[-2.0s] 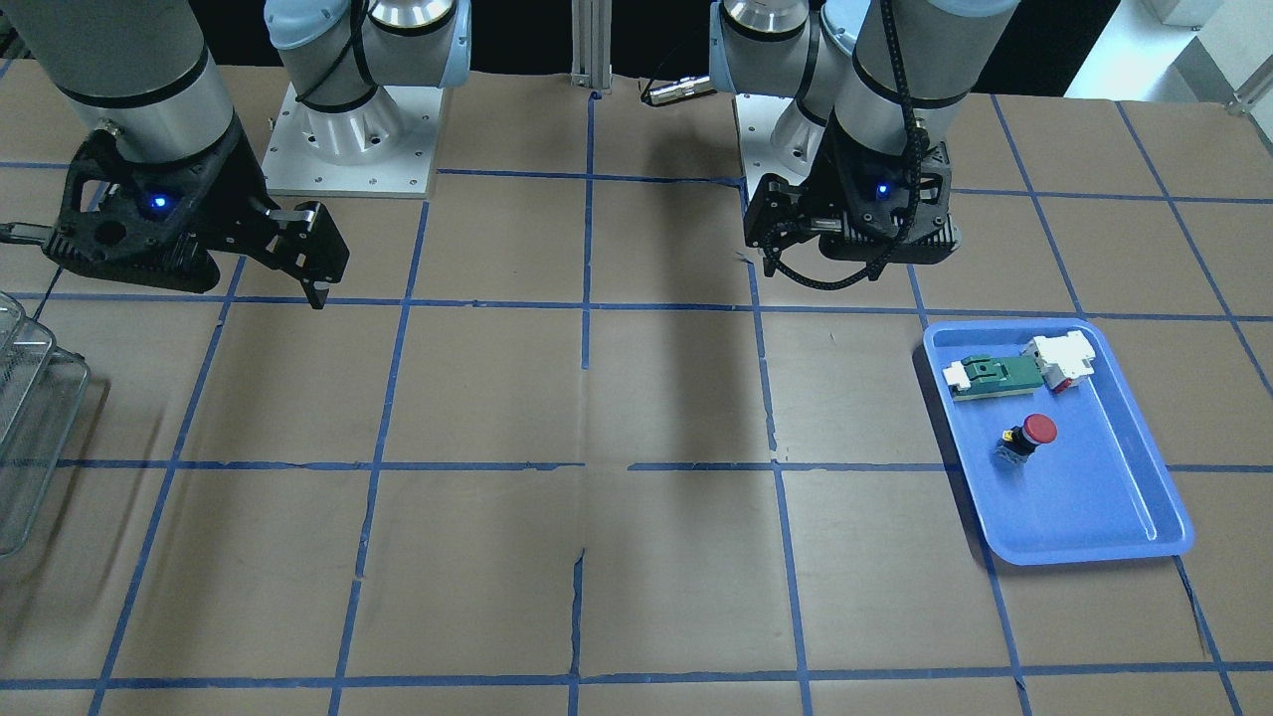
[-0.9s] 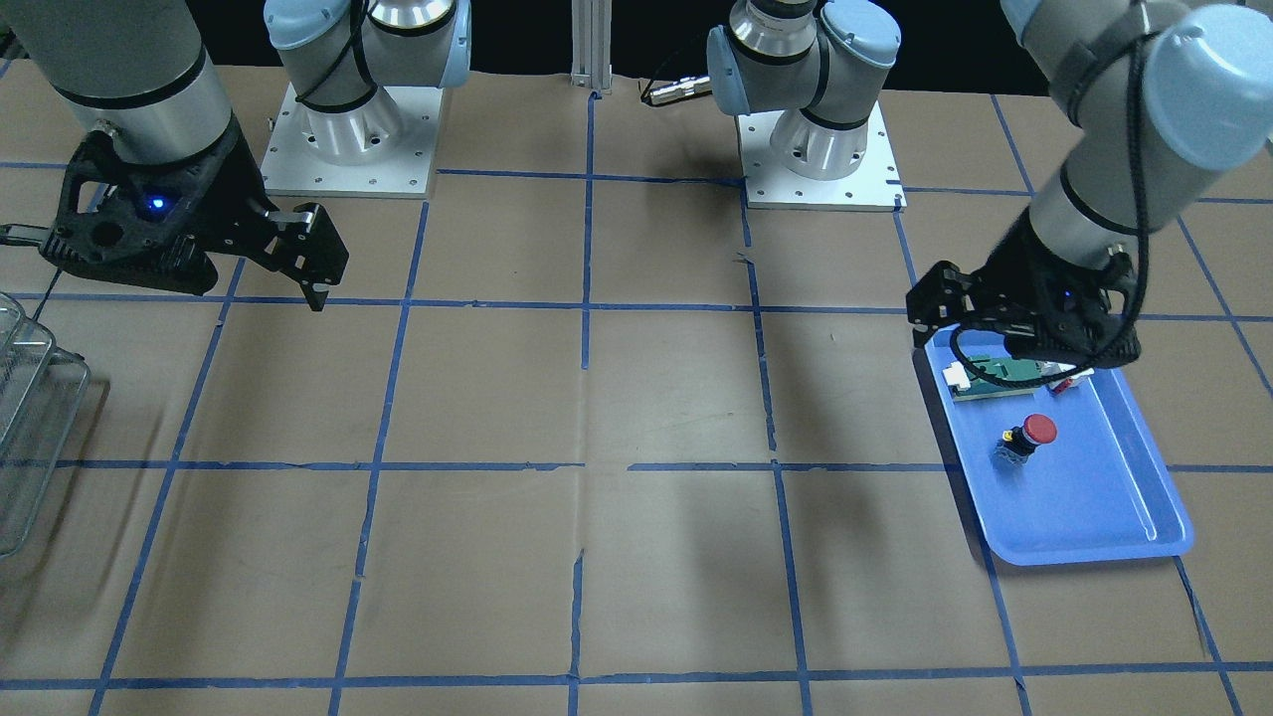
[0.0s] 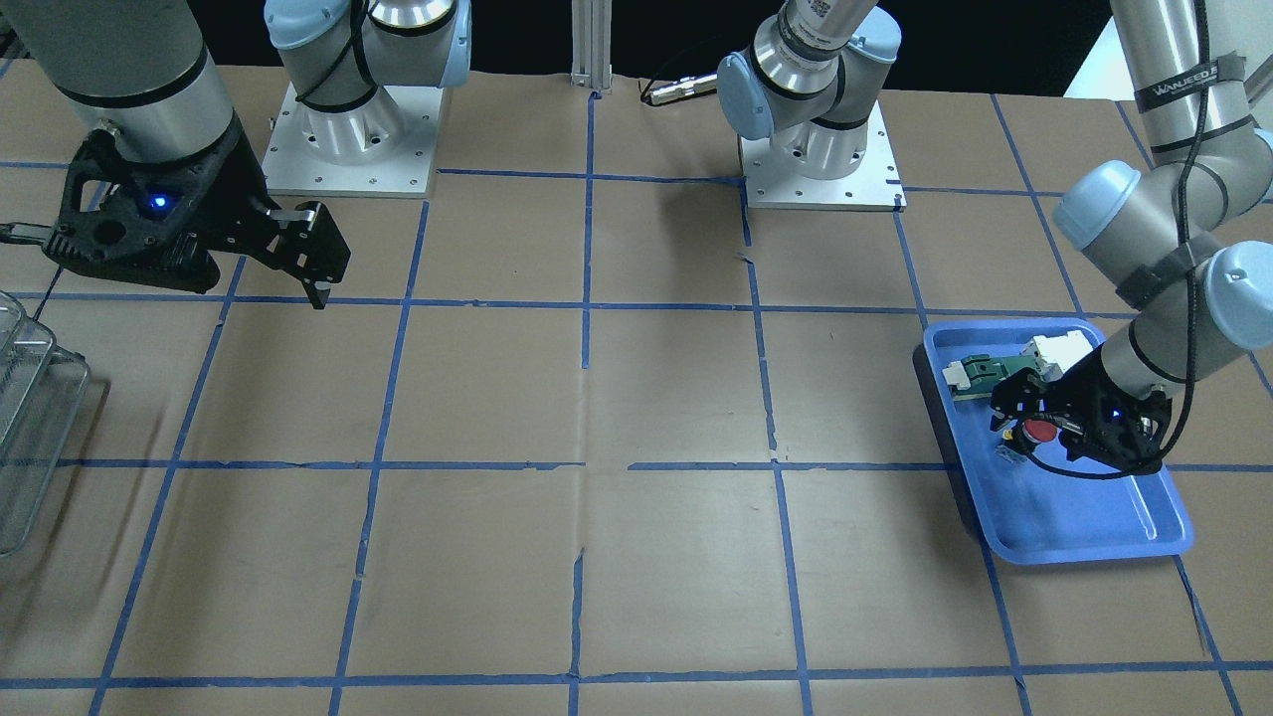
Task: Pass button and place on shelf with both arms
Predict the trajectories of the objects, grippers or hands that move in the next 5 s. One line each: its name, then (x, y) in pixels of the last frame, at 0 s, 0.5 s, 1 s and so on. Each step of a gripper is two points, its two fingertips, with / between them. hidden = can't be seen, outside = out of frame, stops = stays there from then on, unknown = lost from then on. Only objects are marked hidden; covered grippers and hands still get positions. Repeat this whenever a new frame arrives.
red push button: (1026, 438) (1026, 438) (1026, 438) (1026, 438) (1029, 433) (973, 402) (847, 345) (700, 314) (556, 282) (472, 244) (461, 235)
robot's left gripper: (1063, 455)/(993, 428) (1056, 458)/(992, 433) (1049, 449)/(1007, 432) (1043, 442)/(1004, 426) (1040, 437)/(1013, 427) (999, 392)/(972, 382) (861, 341)/(836, 339) (678, 304)/(658, 312) (554, 272)/(539, 288) (477, 231)/(462, 253) (466, 214)/(452, 239)
robot's right gripper: (318, 300)/(210, 286) (317, 301)/(209, 287) (317, 301)/(208, 287) (316, 301)/(208, 287) (315, 302)/(207, 288) (313, 303)/(204, 288) (307, 304)/(198, 289) (296, 306)/(187, 290) (284, 307)/(175, 290) (276, 296)/(171, 288) (262, 251)/(150, 272)

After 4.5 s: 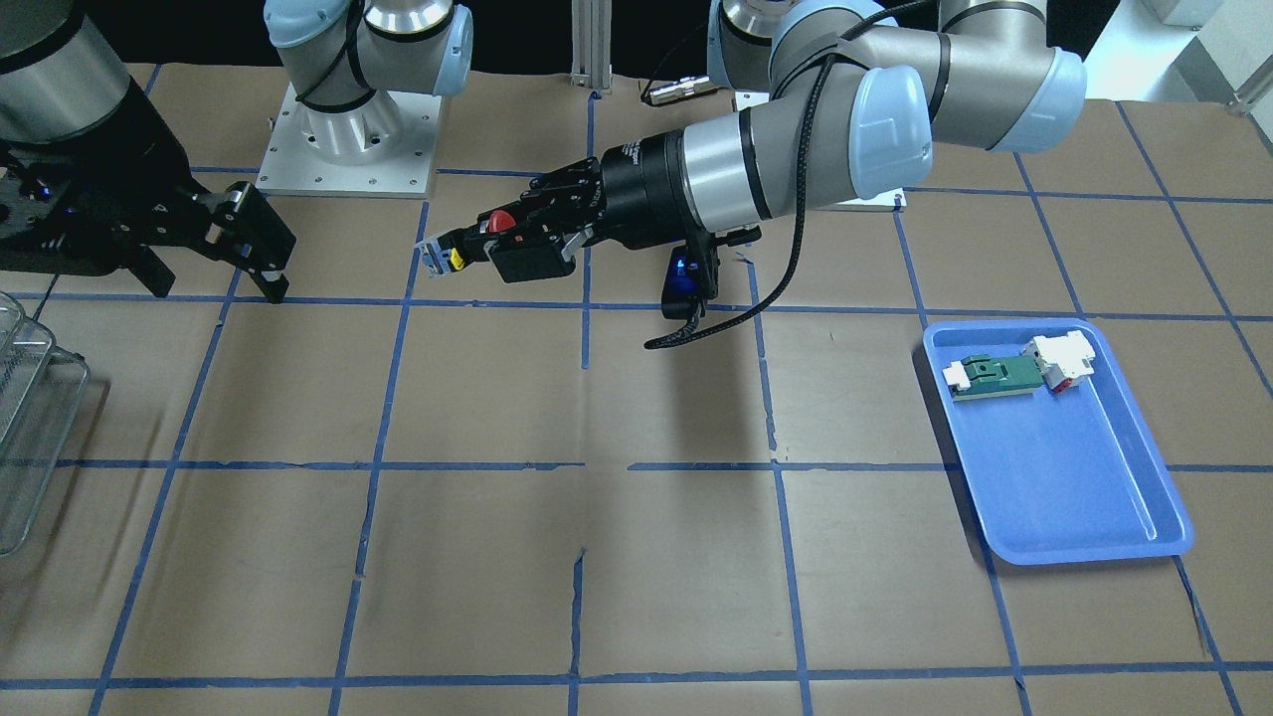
red push button: (465, 241) (461, 235) (457, 228) (453, 223) (449, 219) (433, 215) (422, 208) (422, 193) (422, 178) (420, 157) (420, 137)
robot's left gripper: (476, 229)/(461, 252) (466, 214)/(452, 239) (463, 210)/(450, 235) (464, 211)/(450, 237) (453, 204)/(439, 230) (430, 197)/(416, 226) (427, 196)/(413, 225) (426, 182)/(411, 210) (427, 163)/(413, 190) (430, 151)/(415, 177) (428, 121)/(413, 145)
robot's right gripper: (277, 294)/(171, 288) (260, 246)/(147, 270) (259, 171)/(164, 240) (275, 134)/(215, 222) (296, 112)/(256, 189) (366, 126)/(337, 192) (413, 137)/(382, 195) (416, 144)/(383, 201) (414, 154)/(372, 217) (425, 146)/(374, 213) (429, 139)/(379, 204)

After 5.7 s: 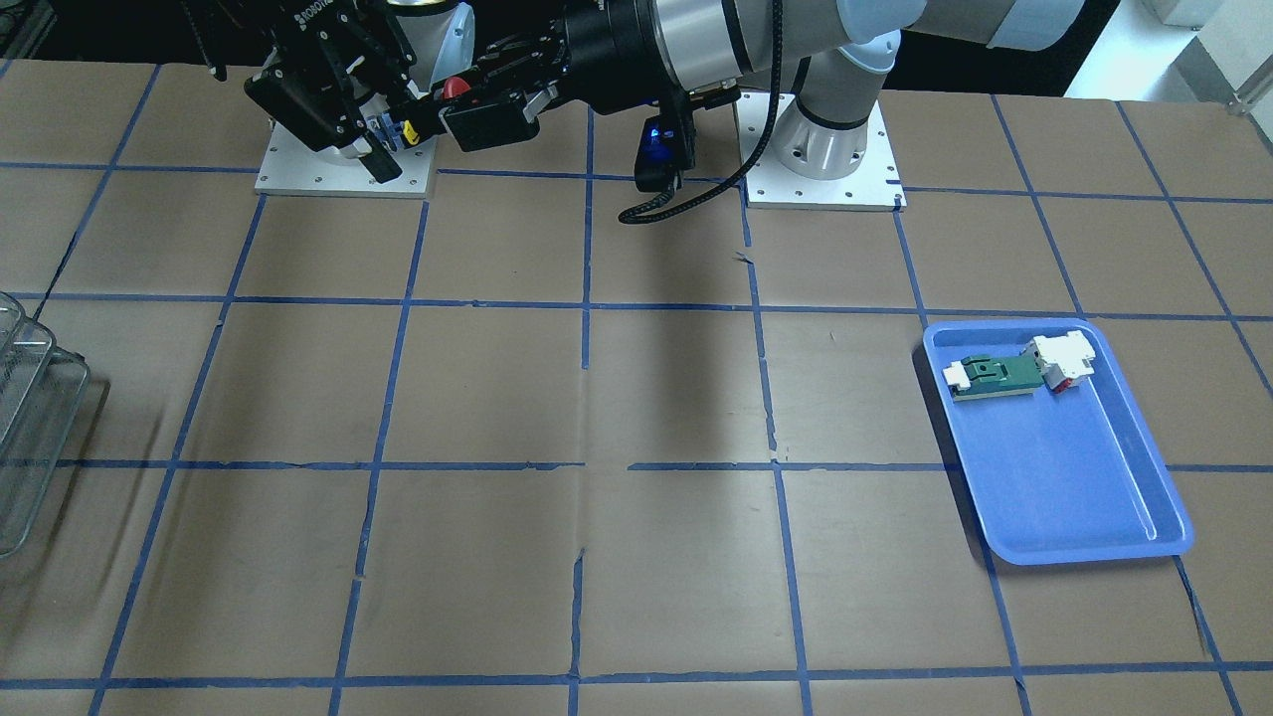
red push button: (420, 115) (411, 128) (402, 140) (251, 283) (82, 397) (4, 430) hidden hidden hidden hidden hidden
robot's left gripper: (430, 101)/(414, 124) (433, 88)/(412, 117) (464, 94)/(428, 145) (541, 219)/(506, 264) (631, 251)/(566, 272) (770, 237)/(679, 234) (828, 243)/(732, 229) (864, 264)/(763, 253) (874, 266)/(774, 257) stops
robot's right gripper: (429, 128)/(388, 178) (425, 145)/(403, 173) (416, 153)/(393, 181) (277, 285)/(245, 315) (27, 403)/outside outside outside outside (132, 335)/(19, 369) (318, 295)/(214, 305) (334, 259)/(231, 257)

